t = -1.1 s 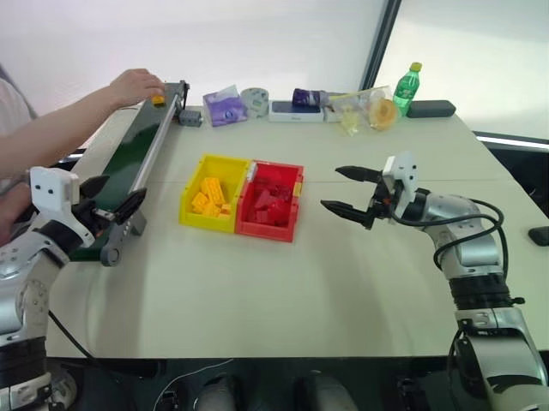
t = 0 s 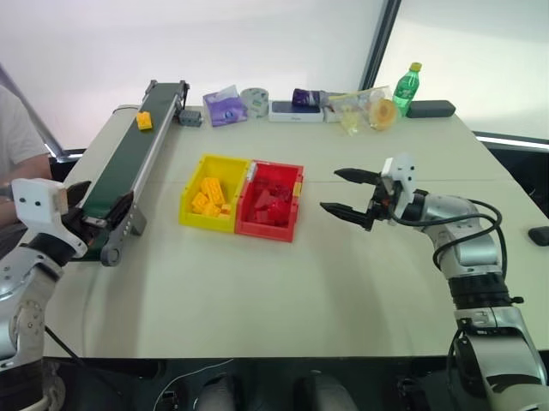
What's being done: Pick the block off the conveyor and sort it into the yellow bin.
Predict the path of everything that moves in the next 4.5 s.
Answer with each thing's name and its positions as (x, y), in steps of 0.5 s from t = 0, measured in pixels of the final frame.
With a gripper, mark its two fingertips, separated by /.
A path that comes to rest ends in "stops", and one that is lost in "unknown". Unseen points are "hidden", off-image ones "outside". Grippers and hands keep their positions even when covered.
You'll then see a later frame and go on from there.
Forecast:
yellow toy block: (144, 121) (137, 134) (129, 149) (120, 166) (109, 185) (97, 204) (96, 193) (136, 193) (176, 193) (210, 193)
left gripper: (91, 182)/(133, 192) (49, 192)/(93, 193) (57, 201)/(103, 201) (77, 194)/(122, 193) (79, 196)/(124, 196) (76, 206)/(116, 206) (85, 195)/(107, 196) (115, 183)/(142, 187) (145, 171)/(177, 178) (152, 158)/(190, 167)
right gripper: (334, 172)/(320, 203) (323, 172)/(314, 205) (323, 171)/(313, 205) (321, 173)/(311, 205) (321, 175)/(311, 208) (323, 176)/(311, 209) (323, 176)/(311, 208) (325, 176)/(314, 208) (327, 176)/(316, 208) (329, 176)/(317, 208)

